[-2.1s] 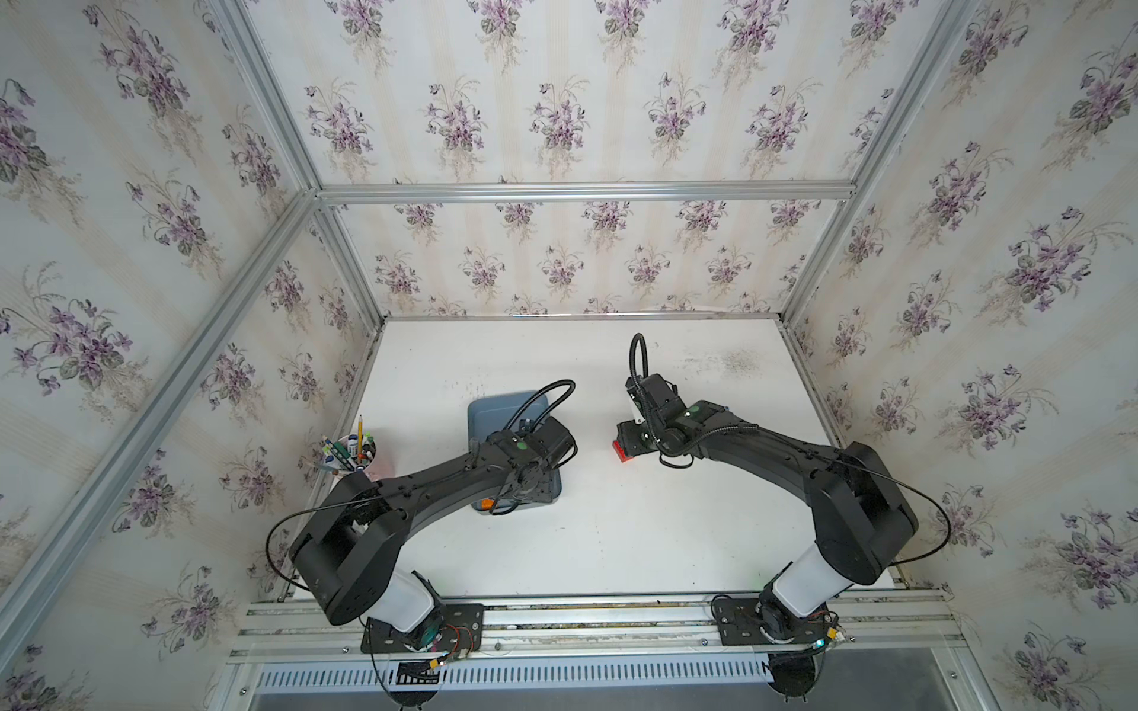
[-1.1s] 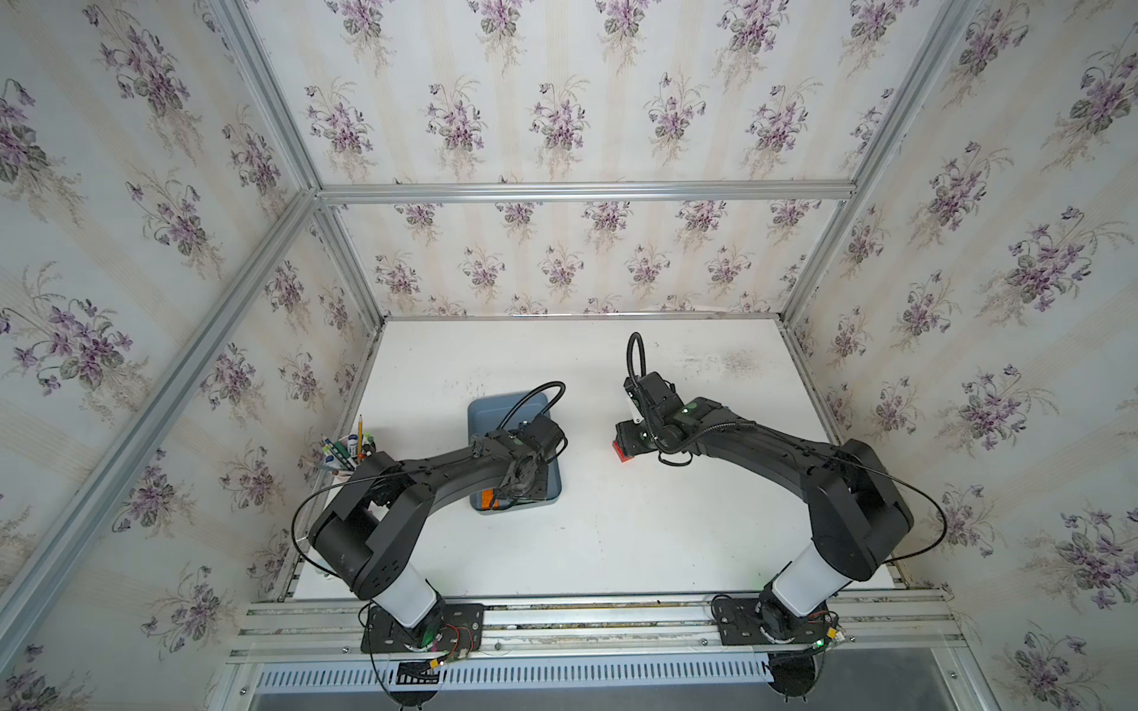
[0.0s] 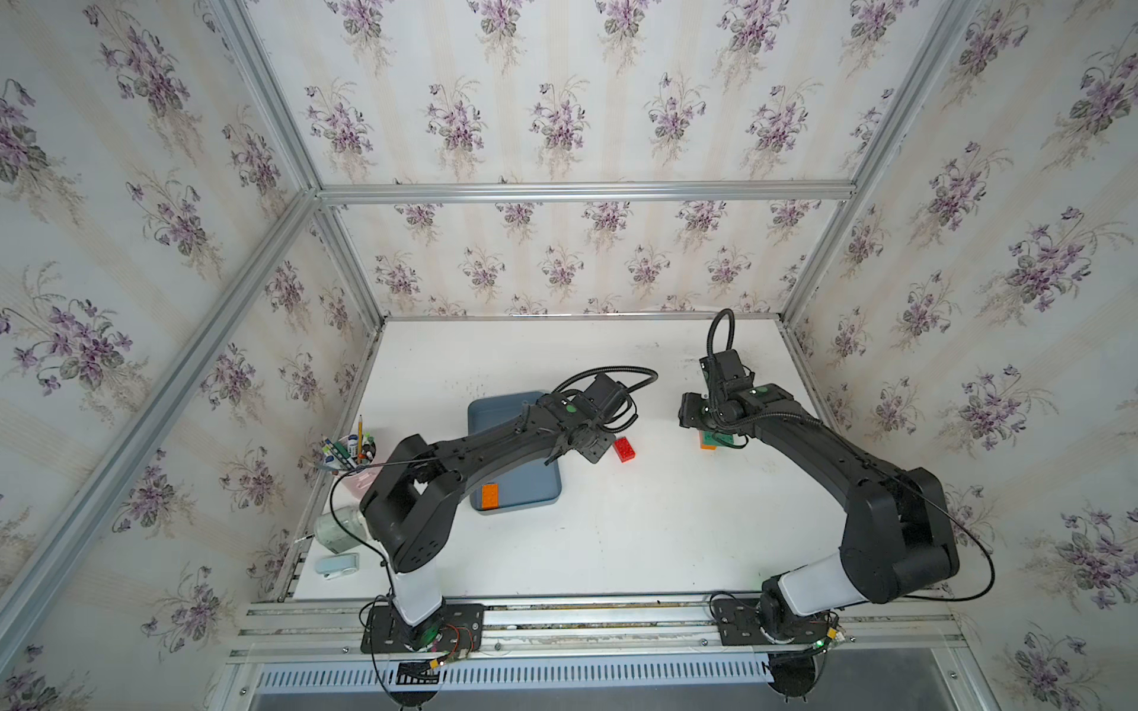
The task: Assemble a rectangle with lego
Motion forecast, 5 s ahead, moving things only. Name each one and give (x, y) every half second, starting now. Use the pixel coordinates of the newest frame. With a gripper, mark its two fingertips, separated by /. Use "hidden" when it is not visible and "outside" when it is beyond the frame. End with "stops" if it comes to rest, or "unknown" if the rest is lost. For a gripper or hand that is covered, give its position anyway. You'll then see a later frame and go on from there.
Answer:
robot's left gripper: (583, 429)/(599, 443) (592, 446)/(608, 460) (587, 434)/(616, 457) (515, 370)/(563, 386) (496, 407)/(540, 415) (486, 401)/(533, 407) (403, 428)/(459, 419) (361, 452)/(421, 433) (363, 453)/(422, 435) (363, 453)/(423, 435) (376, 450)/(435, 437)
robot's right gripper: (680, 414)/(706, 419) (681, 418)/(706, 423) (679, 412)/(704, 417) (638, 429)/(660, 428) (628, 433)/(648, 430) (606, 439)/(626, 434) (522, 438)/(541, 427) (487, 463)/(505, 449) (481, 477)/(499, 463) (480, 476)/(496, 464) (491, 464)/(500, 457)

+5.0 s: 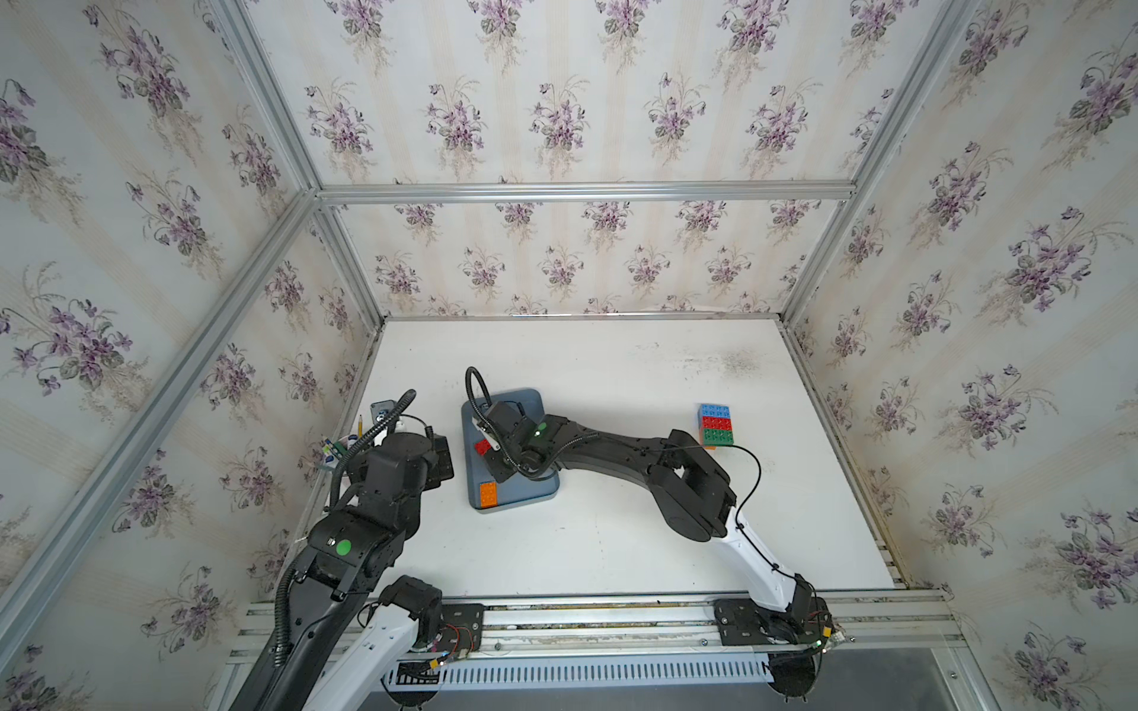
red lego brick: hidden (624, 448) (624, 448) (624, 448) (624, 448) (624, 448) (624, 448) (624, 448) (627, 440) (632, 422) (631, 417)
red lego brick: (485, 453) (553, 398) hidden hidden (590, 421) stops
robot's left gripper: (376, 450)/(435, 437) (462, 408)/(514, 423) (556, 409)/(592, 449) (547, 414)/(584, 453) (543, 412)/(582, 449) (547, 415)/(585, 446) (542, 414)/(582, 443) (540, 413)/(580, 442) (538, 412)/(579, 440) (534, 409)/(576, 437) (556, 435)/(588, 480)
robot's right gripper: (491, 464)/(500, 457) (552, 413)/(562, 410) (586, 420)/(596, 420) (588, 430)/(598, 430) (588, 423)/(608, 421) (616, 437)/(636, 433) (609, 446)/(628, 440) (614, 447)/(632, 440) (616, 447)/(629, 444) (635, 412)/(648, 418) (625, 418)/(637, 428)

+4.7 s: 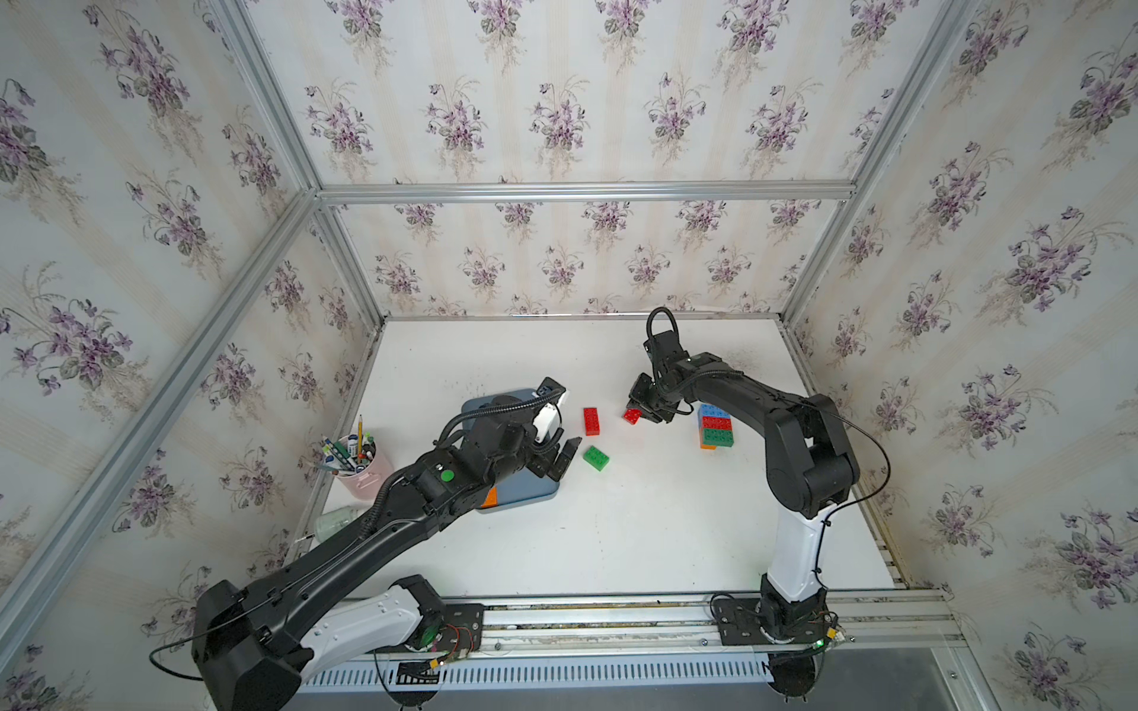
robot's left gripper: (539, 410)/(579, 441) (564, 439)/(593, 487) (564, 431)/(594, 477) (560, 428)/(592, 474) (560, 428)/(592, 473) (558, 427)/(591, 471) (556, 425)/(589, 469) (532, 409)/(573, 446) (526, 406)/(569, 441) stops
robot's right gripper: (629, 407)/(640, 415) (624, 420)/(640, 433) (619, 406)/(642, 401) (628, 424)/(645, 407) (619, 435)/(637, 417) (622, 433)/(638, 420) (621, 419)/(636, 411) (587, 405)/(605, 403) stops

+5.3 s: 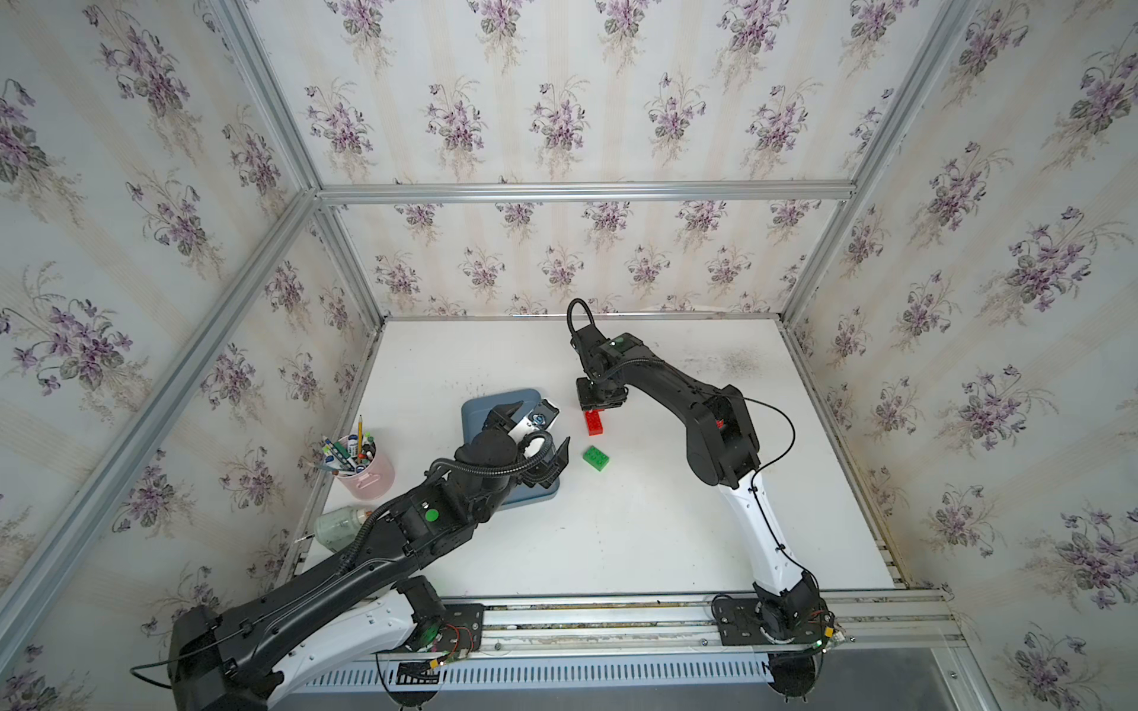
robot's left gripper: (524, 404)/(567, 438) (523, 404)/(566, 438) (523, 404)/(566, 438) (523, 404)/(566, 438) (523, 404)/(566, 439) (522, 404)/(565, 438) (522, 404)/(565, 439) (502, 396)/(551, 426) (539, 420)/(574, 461) (524, 437)/(563, 462) (483, 447)/(529, 462)
robot's right gripper: (586, 408)/(603, 406) (586, 409)/(604, 406) (586, 407)/(604, 404) (587, 407)/(605, 402) (589, 408)/(606, 403) (591, 419)/(612, 411) (586, 405)/(610, 397) (625, 349)/(654, 344) (647, 376)/(672, 384) (596, 428)/(622, 439) (587, 455)/(613, 467)

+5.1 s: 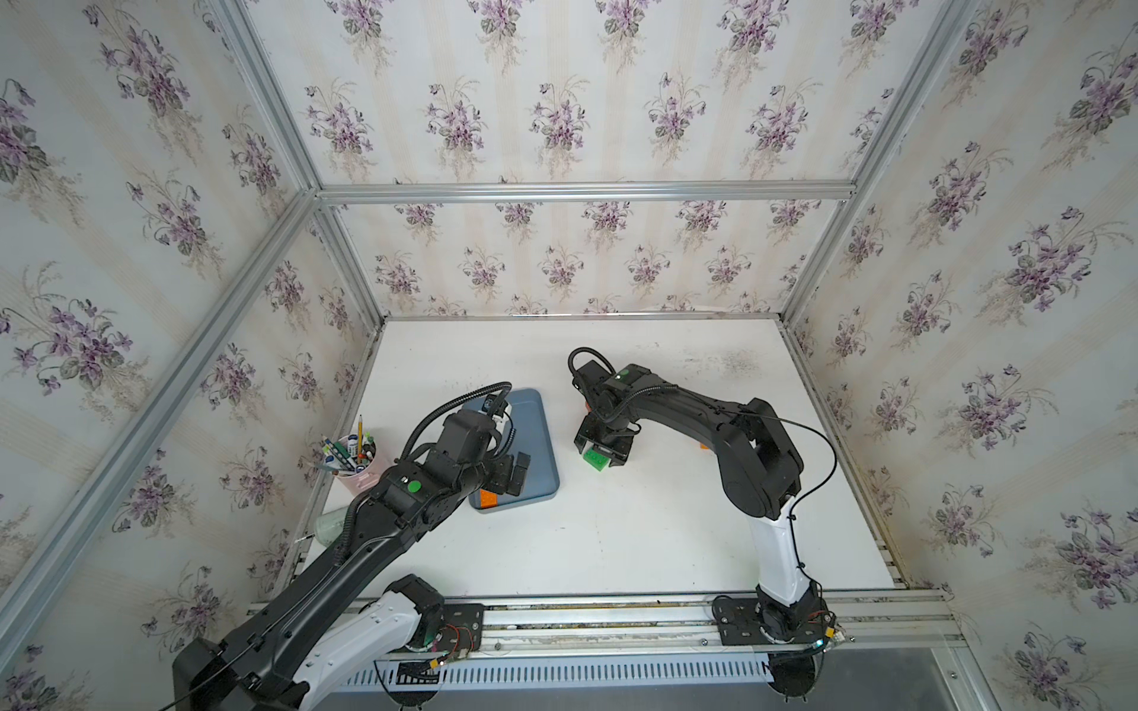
green lego brick: (596, 457) (595, 457) (594, 457) (596, 451) (605, 423) hidden (601, 412) stops
robot's right gripper: (583, 452)/(610, 465) (581, 446)/(605, 460) (585, 450)/(607, 463) (588, 453)/(605, 462) (597, 416)/(616, 414) stops

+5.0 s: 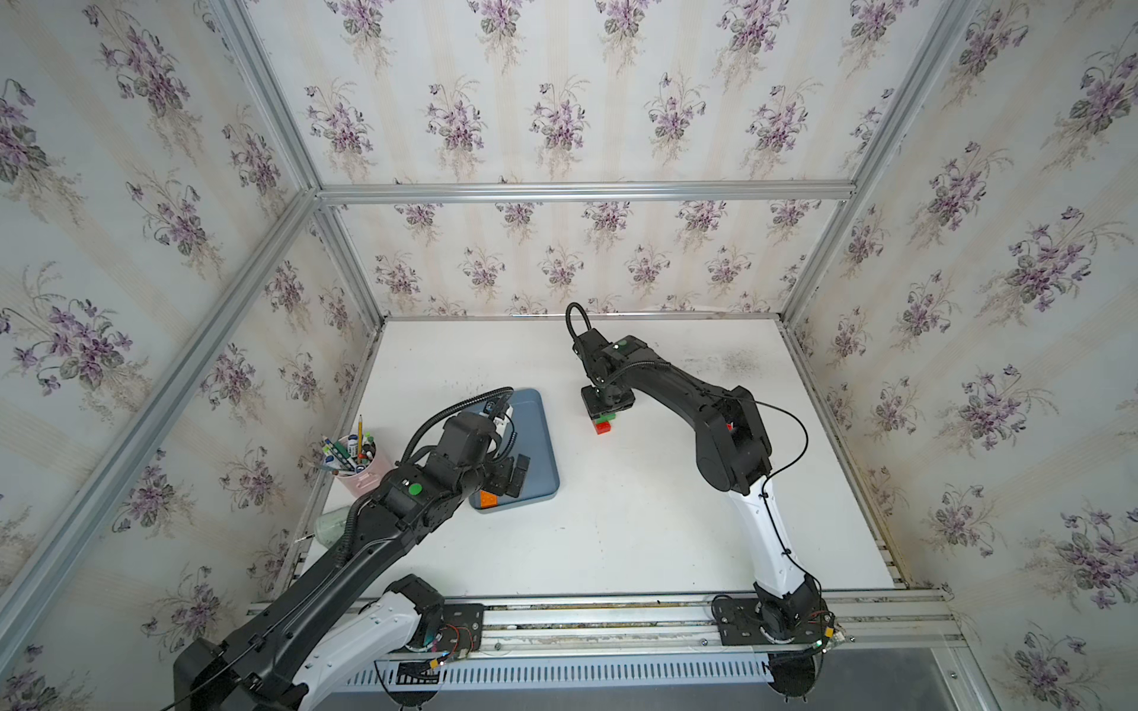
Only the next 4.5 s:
robot's left gripper: (481, 445)/(527, 462) (482, 444)/(527, 461) (482, 444)/(528, 460) (481, 444)/(527, 460) (481, 444)/(526, 461) (442, 443)/(493, 442) (422, 480)/(475, 467) (410, 492)/(464, 477) stops
robot's right gripper: (594, 415)/(614, 409) (595, 414)/(613, 408) (594, 414)/(611, 408) (594, 415)/(611, 409) (594, 413)/(620, 403) (559, 405)/(582, 393) (510, 464)/(519, 438) (494, 495)/(492, 464) (491, 507)/(487, 477) (489, 503)/(487, 479)

